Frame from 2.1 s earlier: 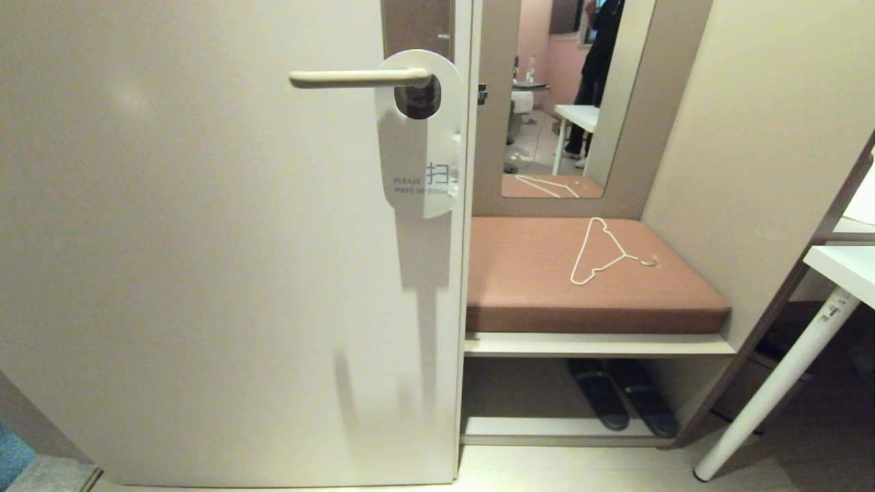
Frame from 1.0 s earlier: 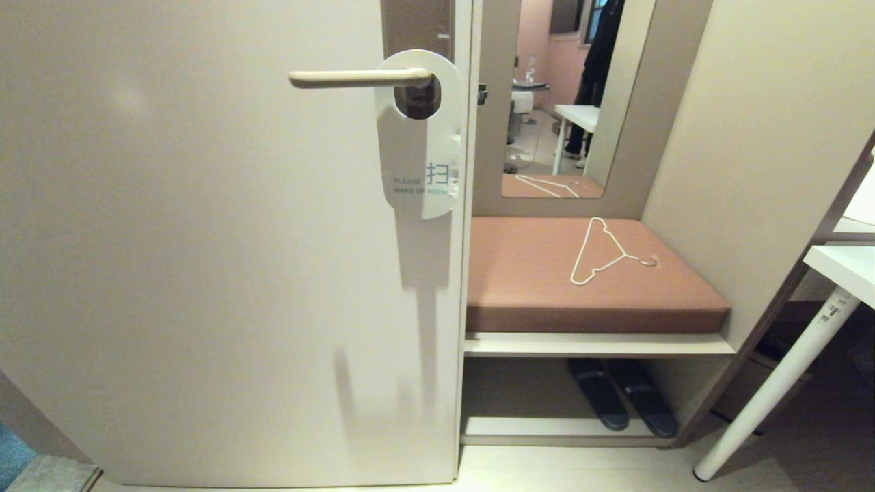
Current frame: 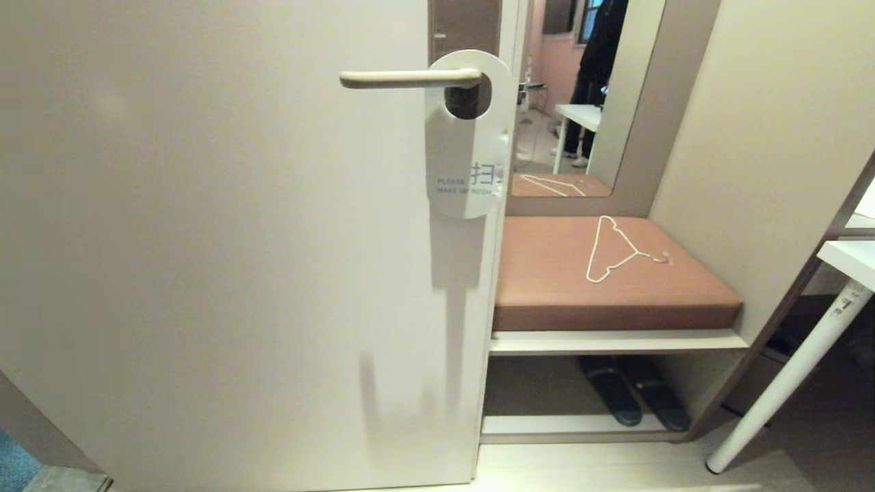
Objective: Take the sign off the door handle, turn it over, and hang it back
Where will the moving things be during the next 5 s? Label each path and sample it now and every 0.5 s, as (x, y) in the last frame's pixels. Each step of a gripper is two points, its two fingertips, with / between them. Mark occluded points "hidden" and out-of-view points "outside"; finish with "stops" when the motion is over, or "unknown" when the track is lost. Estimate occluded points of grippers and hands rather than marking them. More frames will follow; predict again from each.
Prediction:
white door hanger sign: (470, 134) (515, 134) stops
robot's right gripper: outside outside outside outside outside outside outside outside (756, 174)/(756, 174) (689, 160)/(689, 160) (623, 157)/(623, 157)

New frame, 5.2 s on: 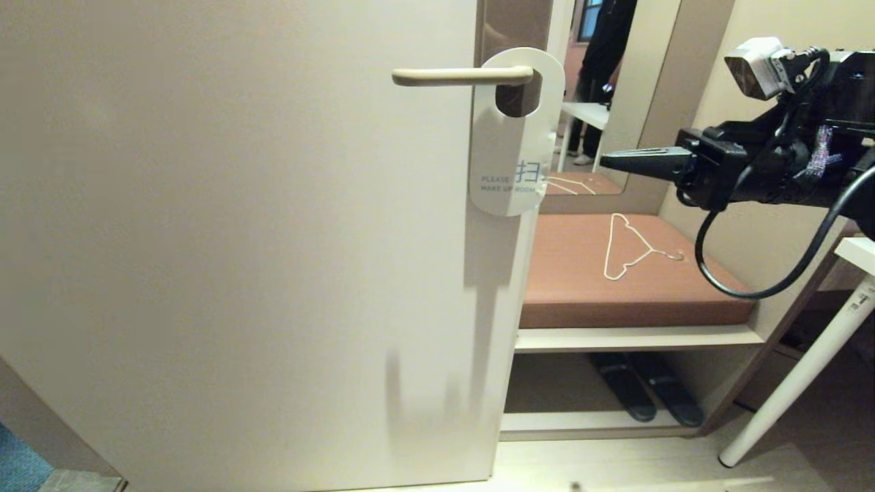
robot's right gripper: (603, 156)/(603, 156) (583, 161)/(583, 161) (575, 171)/(571, 165) (560, 177)/(552, 156) (536, 183)/(525, 155) (521, 185)/(510, 153) (504, 190)/(493, 156) (498, 173)/(496, 167) (497, 169)/(497, 168) (493, 159)/(493, 158) (493, 158)/(494, 157)

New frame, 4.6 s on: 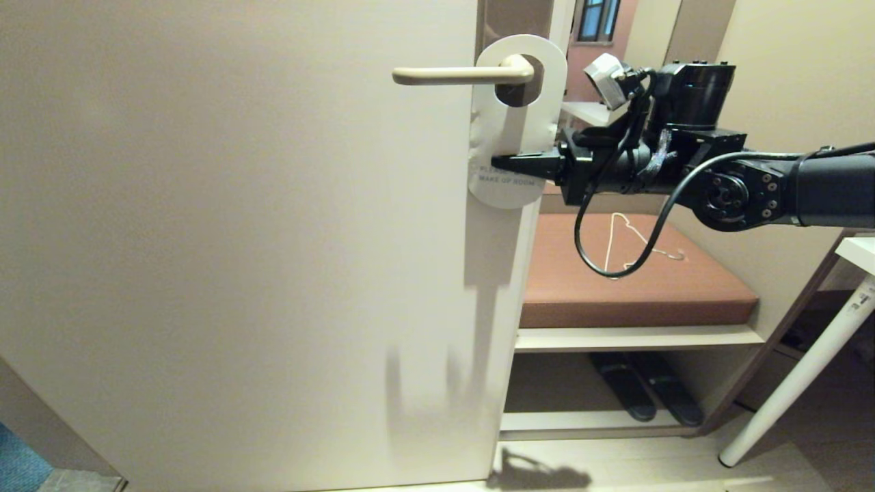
white door hanger sign: (517, 122) (516, 121) (498, 111) (477, 114) (457, 116) (439, 116) (421, 116) (407, 125) (388, 131) (487, 131) (718, 132)
robot's right gripper: (493, 157)/(493, 156) (493, 156)/(493, 156) (474, 147)/(475, 146) (456, 150)/(457, 149) (440, 148)/(441, 147) (416, 137)/(417, 136) (405, 150)/(407, 149) (389, 161)/(390, 160) (366, 174)/(368, 172) (431, 188)/(433, 187) (649, 172)/(650, 171)

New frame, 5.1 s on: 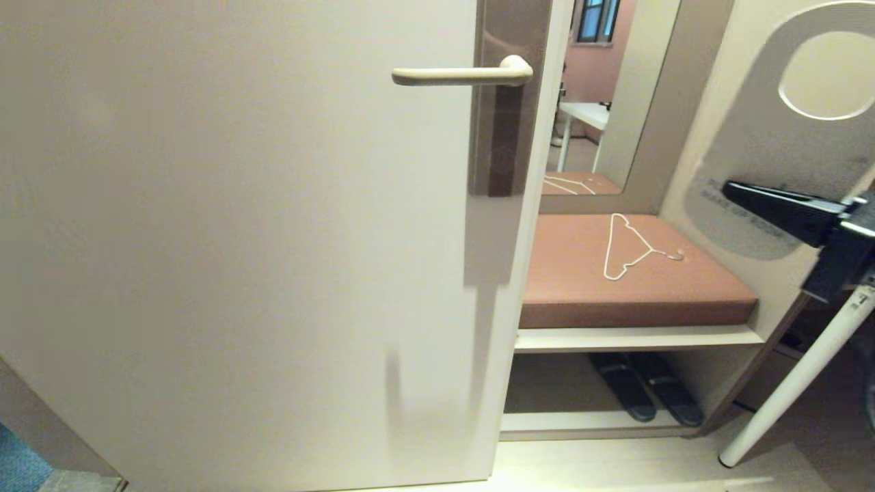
white door hanger sign: (794, 133) (867, 329) (869, 446) (868, 489) hidden hidden hidden hidden hidden hidden hidden
robot's right gripper: (723, 183)/(725, 182) outside outside outside outside stops

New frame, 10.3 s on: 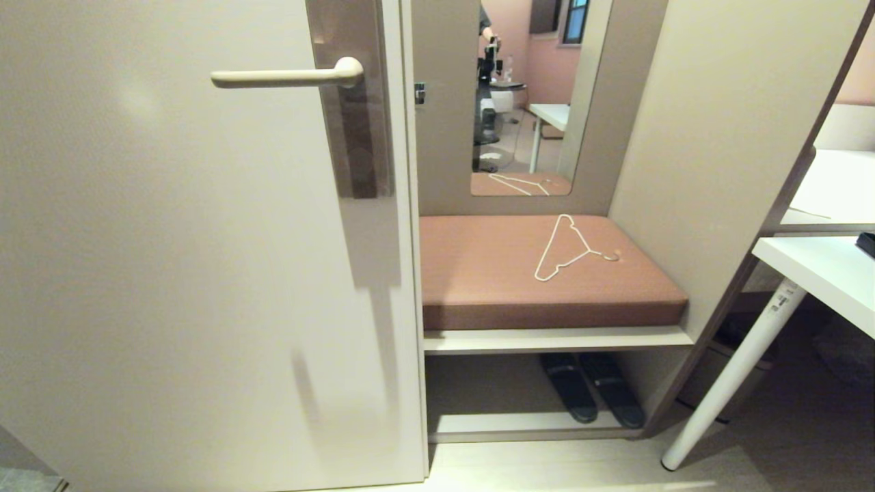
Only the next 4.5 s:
white door hanger sign: hidden hidden (852, 125) (757, 120) (673, 121) (625, 102) (602, 101) (587, 113) (572, 125) (549, 135)
robot's left gripper: outside outside outside outside outside outside (52, 303)/(53, 304) (233, 239)/(233, 240) (296, 249)/(296, 249) (343, 268)/(343, 269)
robot's right gripper: outside outside (803, 177)/(803, 176) (696, 191)/(695, 190) (601, 186)/(601, 185) (564, 184)/(564, 183) (542, 169)/(542, 168) (532, 183)/(532, 182) (521, 196)/(520, 195) (494, 205)/(494, 204)

